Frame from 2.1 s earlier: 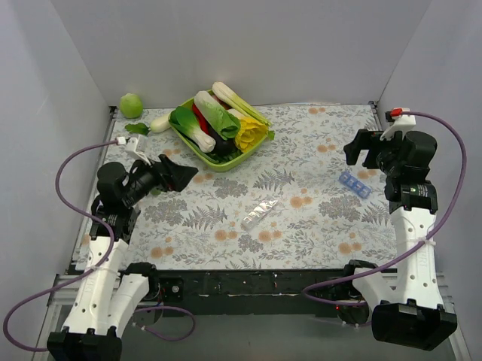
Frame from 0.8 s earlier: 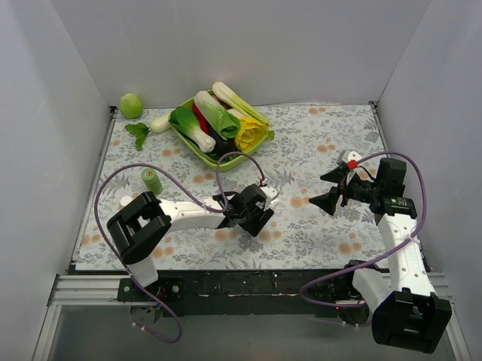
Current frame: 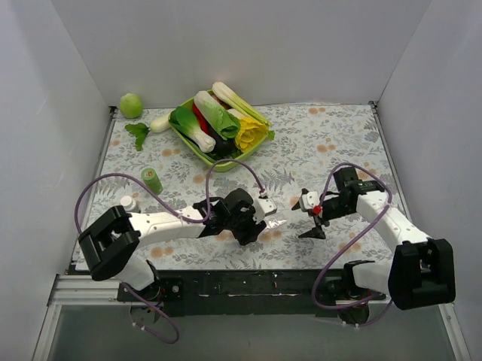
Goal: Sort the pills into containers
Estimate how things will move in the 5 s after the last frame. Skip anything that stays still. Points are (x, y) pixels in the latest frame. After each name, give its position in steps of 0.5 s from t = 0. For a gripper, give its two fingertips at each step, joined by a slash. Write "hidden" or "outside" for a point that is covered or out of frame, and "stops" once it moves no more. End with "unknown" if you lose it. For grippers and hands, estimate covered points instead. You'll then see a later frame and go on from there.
clear pill organizer: (267, 225) (270, 226) (269, 225) (270, 223) (269, 223) (266, 222) (264, 217) stops
robot's left gripper: (251, 230)/(256, 239) (254, 231)/(258, 241) (254, 230)/(258, 240) (254, 228)/(258, 238) (253, 228)/(257, 238) (248, 228)/(252, 239) (248, 230)/(251, 241) (248, 232)/(251, 242) (248, 215)/(256, 229) (210, 186)/(235, 195) (140, 206)/(161, 187)
robot's right gripper: (298, 235)/(292, 210) (286, 233)/(279, 210) (284, 229)/(279, 214) (283, 227)/(278, 213) (282, 227)/(278, 215) (278, 228)/(274, 219) (275, 214)/(275, 206) (276, 205)/(278, 196) (292, 207)/(297, 191) (299, 204)/(305, 187) (304, 203)/(310, 187)

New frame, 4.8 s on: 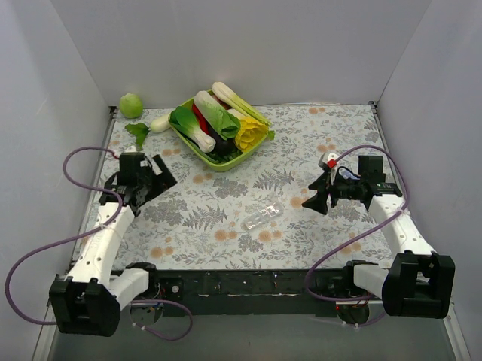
white pill bottle: hidden (130, 207) (130, 207) (143, 203) (179, 210) (223, 225) hidden hidden (230, 227) (255, 225) (287, 211)
robot's left gripper: (153, 194)/(176, 180) (119, 214)/(135, 190) (124, 214)/(137, 195) (133, 210)/(141, 199) (185, 219)/(195, 212) (221, 229)/(234, 230) (219, 229)/(241, 234) (220, 227)/(243, 235) (225, 224)/(238, 229) (247, 222)/(260, 225) (280, 211)/(292, 210)
robot's right gripper: (302, 203)/(308, 187) (305, 203)/(311, 187) (307, 203)/(313, 188) (308, 203)/(315, 188) (309, 203)/(315, 188) (308, 205)/(314, 190) (308, 206)/(314, 191) (308, 207)/(314, 192) (308, 208)/(313, 193) (304, 221)/(303, 198) (287, 217)/(290, 190)

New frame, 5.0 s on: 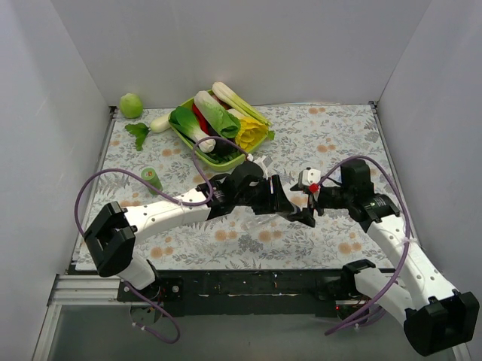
white pill bottle: (288, 211) (291, 206) (290, 208) (287, 216) (286, 219) stops
robot's left gripper: (281, 211)/(293, 209) (285, 205)/(296, 202) (272, 201)/(291, 196) (259, 207)/(268, 233) (275, 203)/(280, 231) (280, 213)/(283, 223) (278, 221)/(286, 218) (268, 220)/(288, 213) (260, 206)/(268, 237) (280, 207)/(283, 232) (280, 215)/(285, 223)
robot's right gripper: (286, 216)/(289, 190) (283, 212)/(285, 197) (282, 218)/(283, 202) (283, 228)/(281, 211) (283, 231)/(281, 214) stops

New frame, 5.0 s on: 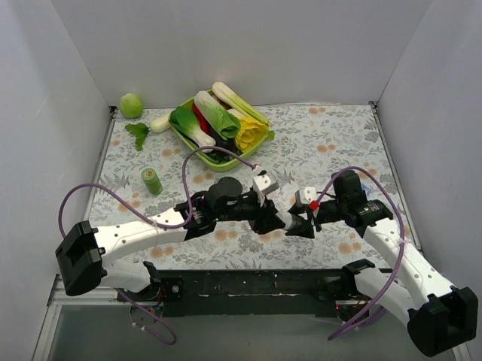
white pill bottle: (288, 222) (288, 220) (288, 219) (288, 220) (288, 220) (287, 219) (287, 218) (288, 218) (289, 215) (315, 159) (352, 122)
white bottle cap: (279, 218) (279, 217) (277, 215) (277, 217) (277, 217) (277, 216) (277, 215) (272, 209) hidden hidden (196, 228)
robot's left gripper: (280, 214)/(285, 223) (277, 219)/(291, 211) (260, 217)/(277, 227) (270, 204)/(275, 236) (280, 205)/(282, 232) (283, 213)/(285, 224) (279, 217)/(286, 217) (271, 211)/(277, 205) (209, 221)/(217, 216) (189, 230)/(205, 219) (187, 218)/(209, 205)
robot's right gripper: (285, 233)/(283, 216) (285, 229)/(284, 213) (285, 230)/(285, 213) (285, 231)/(284, 214) (285, 231)/(284, 214) (285, 231)/(284, 215) (284, 230)/(283, 213) (285, 228)/(285, 211) (286, 226)/(287, 210) (296, 179)/(302, 163) (344, 107)/(354, 98)

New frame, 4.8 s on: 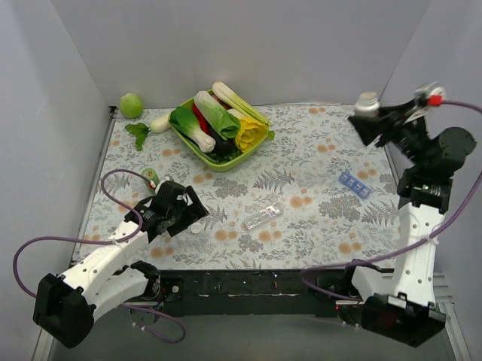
white pill bottle: (367, 108) (332, 143) (297, 179) (293, 199) (291, 202) (289, 201) (285, 199) (281, 197) (279, 198) (276, 198) (274, 198)
robot's left gripper: (186, 226)/(207, 212) (200, 211)/(221, 208) (213, 200)/(227, 220) (219, 201)/(231, 224) (222, 203)/(236, 224) (223, 205)/(239, 226) (220, 203)/(237, 222) (213, 204)/(233, 214) (209, 210)/(230, 215) stops
robot's right gripper: (349, 116)/(362, 107) (335, 127)/(347, 106) (288, 189)/(292, 170) (293, 209)/(291, 193) (297, 211)/(294, 196) (300, 213)/(298, 199) (298, 209)/(295, 195) stops

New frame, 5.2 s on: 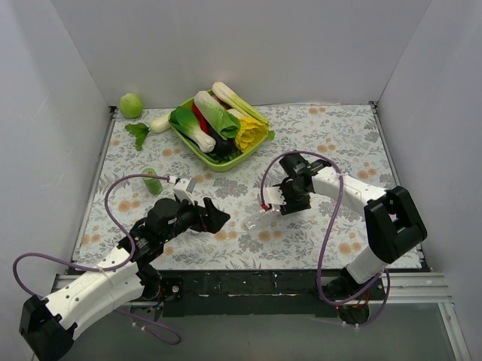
white pill bottle: (273, 198) (272, 199) (271, 200) (271, 200) (270, 201) (270, 202) (270, 202) (270, 201) (272, 196) (286, 179) (287, 172)
robot's left gripper: (209, 210)/(230, 215) (209, 210)/(229, 215) (208, 210)/(229, 214) (208, 210)/(229, 215) (208, 210)/(229, 215) (208, 210)/(229, 215) (208, 211)/(228, 216) (208, 211)/(228, 216) (210, 214)/(230, 218) (199, 218)/(222, 210) (181, 231)/(205, 219)
robot's right gripper: (296, 209)/(291, 196) (295, 209)/(290, 195) (296, 209)/(290, 195) (296, 207)/(290, 194) (297, 208)/(291, 195) (297, 208)/(291, 195) (296, 208)/(291, 195) (295, 208)/(290, 195) (292, 208)/(289, 194) (282, 187)/(287, 172) (280, 187)/(284, 173)

